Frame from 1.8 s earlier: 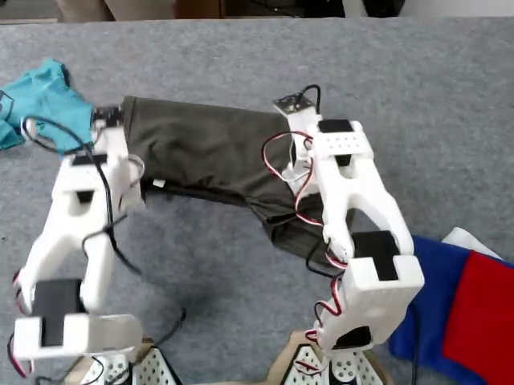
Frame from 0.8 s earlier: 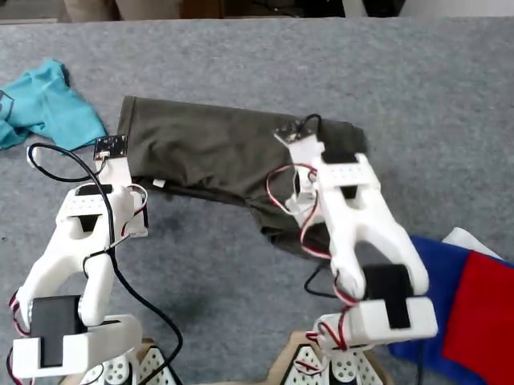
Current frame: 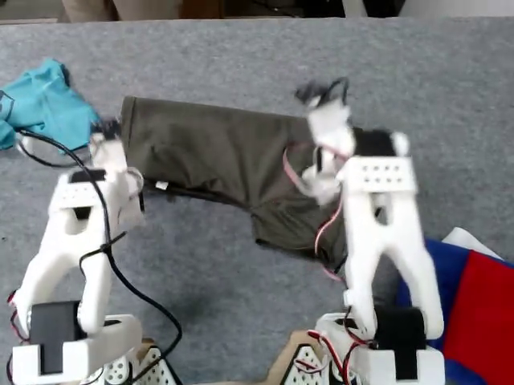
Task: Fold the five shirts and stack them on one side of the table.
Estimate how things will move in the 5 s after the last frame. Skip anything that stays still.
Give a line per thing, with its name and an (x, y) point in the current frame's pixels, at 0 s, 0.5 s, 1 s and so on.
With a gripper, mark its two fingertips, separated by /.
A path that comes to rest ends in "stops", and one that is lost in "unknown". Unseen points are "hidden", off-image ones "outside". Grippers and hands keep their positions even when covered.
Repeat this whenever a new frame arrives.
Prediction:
left gripper: (137, 209)/(129, 209) (142, 164)/(134, 164) (133, 169)/(125, 169) (138, 165)/(130, 165) (149, 156)/(141, 156) (134, 168)/(126, 168) (117, 189)/(109, 190) (108, 202)/(100, 203) (103, 204)/(95, 205) stops
right gripper: (319, 198)/(327, 196) (340, 152)/(348, 149) (343, 151)/(351, 149) (343, 143)/(351, 140) (338, 135)/(346, 133) (328, 172)/(336, 169) (311, 230)/(319, 226) (292, 248)/(304, 241) (285, 244)/(303, 235) (285, 243)/(302, 236) (288, 239)/(301, 233)

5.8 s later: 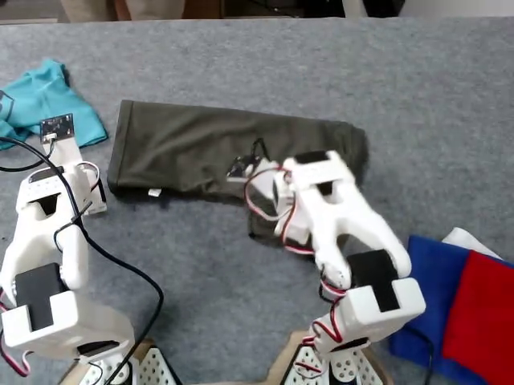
olive green shirt: (248, 168) (246, 161) (243, 156) (243, 156) (243, 156) (242, 156) (241, 155) (240, 154) stops
left gripper: (104, 204)/(96, 205) (104, 204)/(96, 205) (104, 204)/(96, 205) (104, 204)/(96, 205) (104, 204)/(96, 205) (104, 204)/(96, 205) (104, 204)/(96, 205) (104, 204)/(96, 205) (105, 204)/(97, 205) (108, 197)/(98, 200) (119, 163)/(101, 172)
right gripper: (295, 232)/(300, 229) (300, 176)/(305, 173) (302, 146)/(308, 143) (300, 144)/(314, 137) (316, 167)/(324, 163) (314, 175)/(322, 171) (314, 152)/(322, 148) (294, 162)/(302, 158) (281, 159)/(289, 155) (279, 147)/(287, 143) (314, 137)/(322, 133)

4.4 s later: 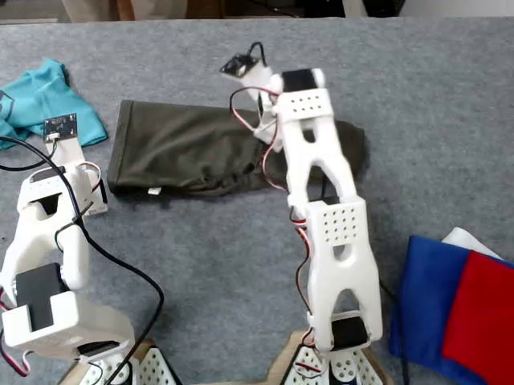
olive green shirt: (238, 152) (238, 152) (238, 150) (238, 150) (239, 150) (257, 151) (288, 150) (299, 149) stops
left gripper: (106, 204)/(98, 205) (117, 170)/(100, 177) (124, 138)/(104, 149) (137, 140)/(115, 146) (133, 144)/(126, 144) (179, 145)/(173, 144) (267, 146)/(260, 144) (316, 152)/(309, 149) (330, 154)/(316, 147) (283, 128)/(266, 124) (234, 125)/(220, 125)
right gripper: (272, 149)/(280, 145) (307, 139)/(315, 135) (328, 133)/(336, 129) (328, 133)/(336, 129) (328, 133)/(336, 129) (365, 119)/(373, 115) outside outside outside (470, 123)/(478, 123) (360, 123)/(368, 120)

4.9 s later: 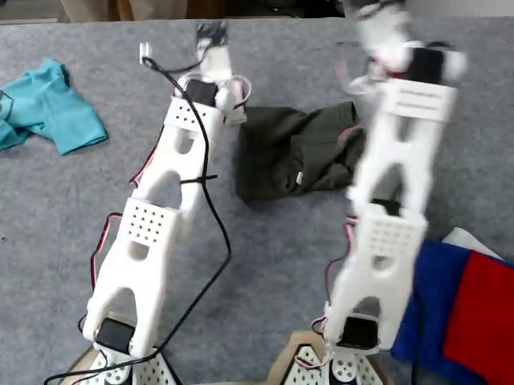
left gripper: (239, 125)/(224, 125) (216, 123)/(204, 124) (203, 122)/(193, 124) (204, 123)/(194, 124) (206, 124)/(196, 126) (206, 124)/(196, 126) (206, 124)/(196, 126) (206, 124)/(196, 126) (206, 124)/(196, 126) (206, 124)/(196, 126) (232, 129)/(219, 131)
right gripper: (369, 119)/(377, 116) (323, 139)/(331, 135) (309, 159)/(317, 155) (341, 172)/(349, 168) (326, 154)/(334, 150) (325, 151)/(333, 147) (346, 167)/(353, 164) (362, 179)/(369, 176) (332, 165)/(340, 161) (338, 175)/(345, 171) (347, 158)/(356, 154)

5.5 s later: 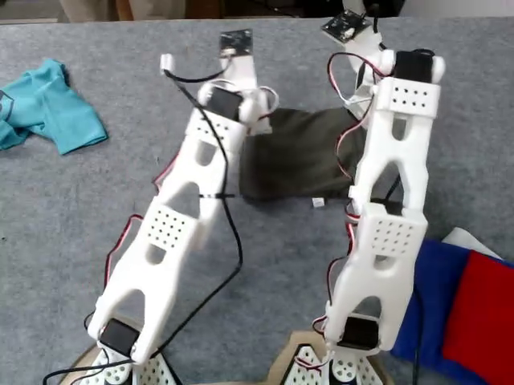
olive green shirt: (304, 152) (305, 152) (305, 152) (305, 152) (304, 153) (303, 153) (302, 153) (312, 155) (348, 160) (424, 199) (474, 259)
left gripper: (263, 135)/(247, 137) (265, 134)/(246, 139) (267, 133)/(245, 140) (266, 128)/(241, 140) (263, 130)/(245, 140) (261, 133)/(248, 140) (259, 136)/(252, 140) (273, 134)/(267, 137) (305, 139)/(299, 142) (370, 179)/(363, 180) (435, 245)/(429, 244)
right gripper: (353, 133)/(366, 128) (351, 135)/(369, 129) (349, 137)/(371, 130) (348, 160)/(372, 156) (347, 164)/(366, 161) (347, 168)/(360, 166) (346, 172)/(353, 171) (358, 172)/(365, 172) (396, 180)/(403, 181) (480, 234)/(485, 239) outside

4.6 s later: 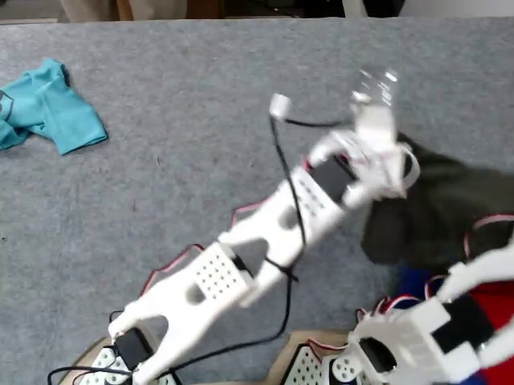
olive green shirt: (440, 215) (482, 270) (479, 286) (474, 286) stops
turquoise shirt: (45, 110) (45, 110) (45, 110) (45, 110) (45, 110) (45, 110) (45, 110) (45, 110) (44, 113) (40, 122) (34, 147)
left gripper: (385, 194)/(378, 194) (448, 258)/(442, 256) (475, 269)/(442, 257) (443, 225)/(413, 217) (300, 143)/(278, 136) (71, 103)/(55, 109) outside outside outside outside (19, 213)/(13, 220)
right gripper: (498, 255)/(502, 261) outside outside outside (430, 272)/(444, 274) (320, 172)/(338, 164) (259, 128)/(273, 120) (259, 128)/(273, 120) (259, 128)/(273, 120) (235, 133)/(249, 124) (187, 135)/(198, 123)

